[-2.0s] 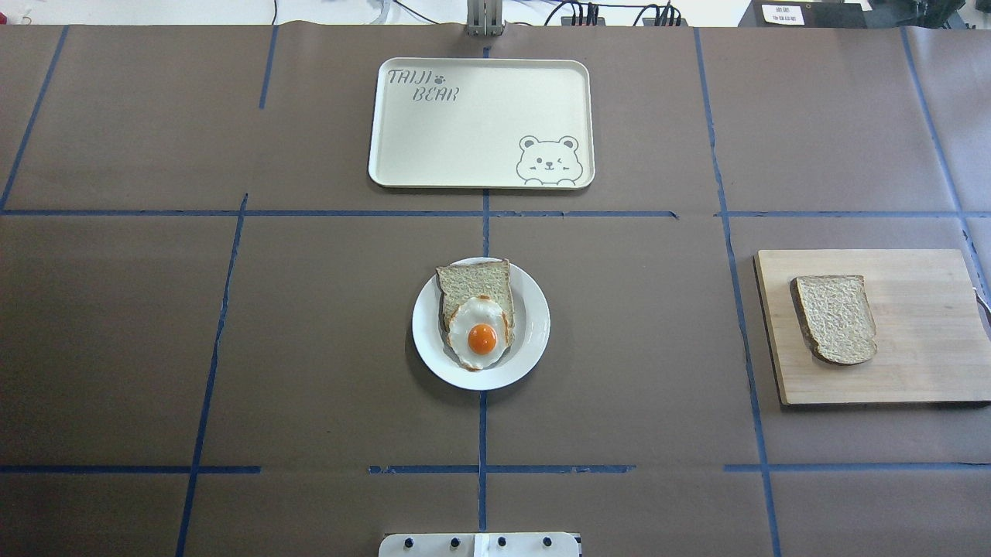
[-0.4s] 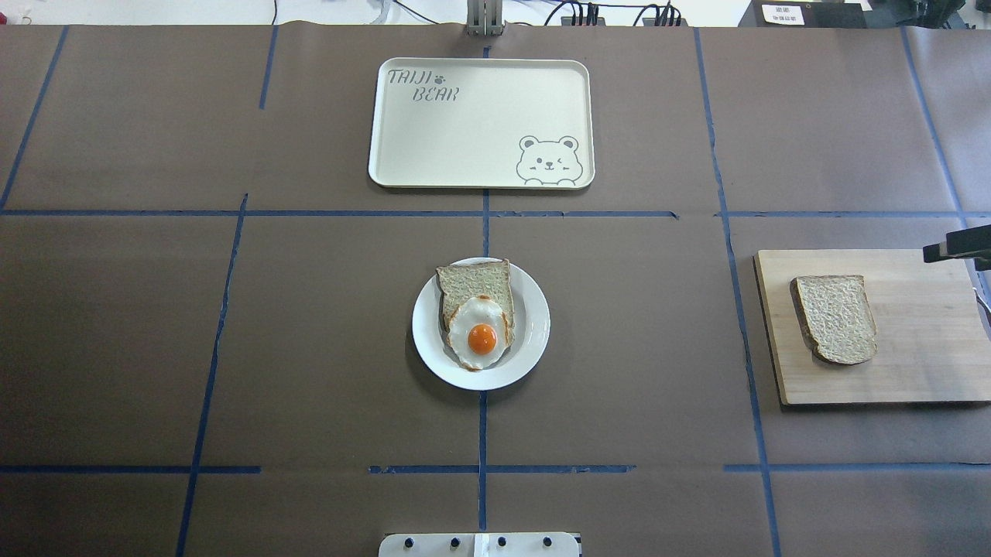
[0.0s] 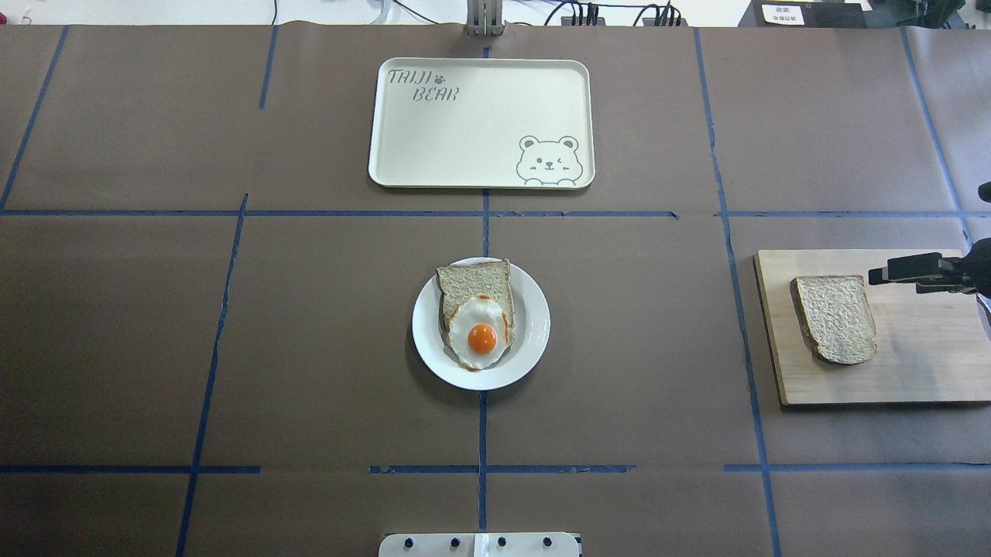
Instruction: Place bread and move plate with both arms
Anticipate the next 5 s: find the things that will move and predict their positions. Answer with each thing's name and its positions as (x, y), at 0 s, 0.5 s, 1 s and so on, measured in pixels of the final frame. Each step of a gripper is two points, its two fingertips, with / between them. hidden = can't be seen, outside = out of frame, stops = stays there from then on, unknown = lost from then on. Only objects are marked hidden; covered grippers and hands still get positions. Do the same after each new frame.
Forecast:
bread slice: (835, 319) (835, 319) (835, 319) (832, 319) (828, 320) (825, 322) (817, 321) (801, 312) (751, 288) (637, 258) (518, 269)
robot's right gripper: (870, 278)/(914, 285) (853, 286)/(893, 293) (837, 287)/(873, 293) (836, 290)/(867, 294) (842, 293)/(855, 295) (848, 295)/(849, 296) (843, 294)/(843, 294) (828, 284)/(829, 284) (785, 253)/(786, 253) (666, 215)/(667, 215) (532, 235)/(533, 235)

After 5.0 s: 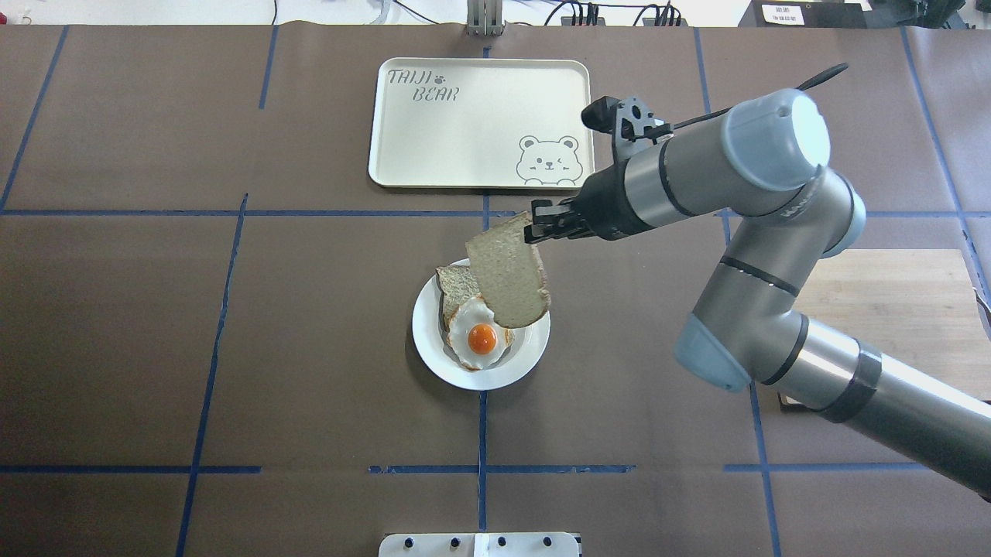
bread slice: (508, 271) (465, 296) (466, 303) (475, 309) stops
robot's left gripper: outside outside outside outside outside outside outside outside (31, 238)/(77, 242) (230, 275)/(274, 256) (359, 324)/(398, 297)
robot's right gripper: (524, 237)/(524, 237) (477, 263)/(477, 263) (490, 273)/(490, 273) (507, 280)/(507, 280) (498, 276)/(521, 277) (565, 227)/(620, 228) (750, 193)/(805, 178) outside outside stops

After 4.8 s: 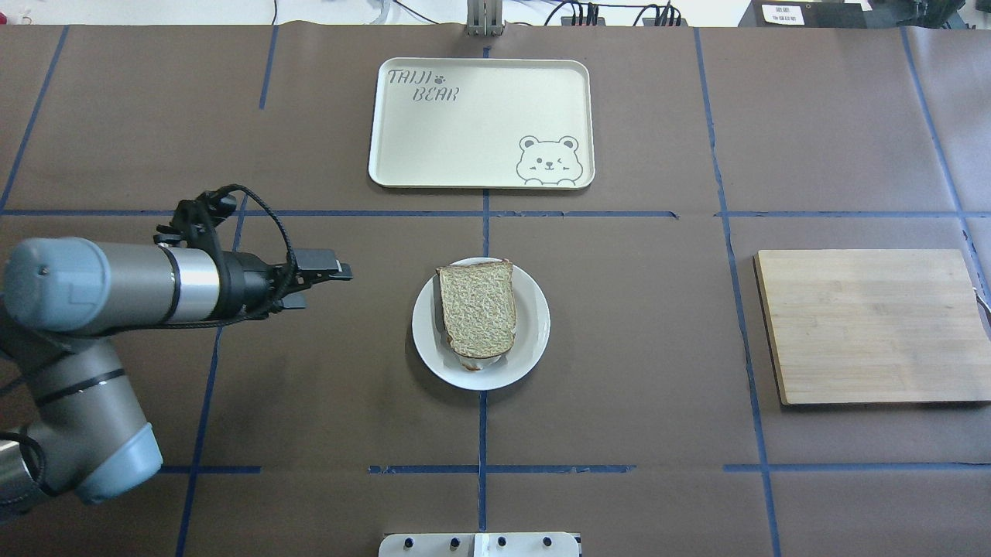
bread slice: (477, 309) (477, 309) (477, 309) (477, 309) (479, 309) (484, 307) (488, 301) (485, 244) (471, 144) (470, 116) (468, 94)
white round plate: (480, 323) (480, 323) (480, 323) (480, 323) (481, 323) (485, 322) (488, 316) (487, 261) (477, 162) (476, 132) (474, 111)
bread slice: (475, 306) (475, 306) (475, 306) (475, 306) (477, 306) (480, 305) (483, 301) (480, 244) (468, 147) (467, 120) (465, 100)
fried egg: (478, 333) (478, 333) (478, 333) (478, 333) (480, 332) (483, 332) (487, 327) (487, 271) (478, 170) (478, 140) (477, 118)
robot's left gripper: (307, 298)/(349, 272) (384, 342)/(420, 315) (408, 337)/(430, 318) (416, 333)/(432, 319) (423, 335)/(435, 325) (432, 337)/(439, 330) (442, 329)/(444, 328) (439, 283)/(440, 282) (439, 174)/(440, 172) (448, 133)/(449, 131) (446, 143)/(454, 121)

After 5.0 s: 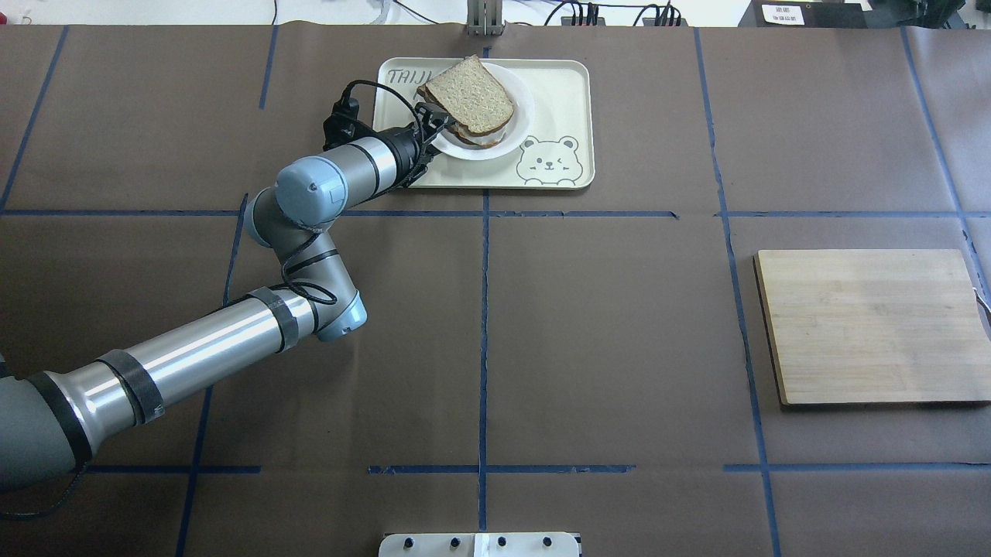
robot's left gripper: (446, 144)/(455, 120) (416, 176)/(432, 130) (297, 190)/(322, 153) (135, 173)/(176, 164) outside/(8, 189) outside outside outside outside stops

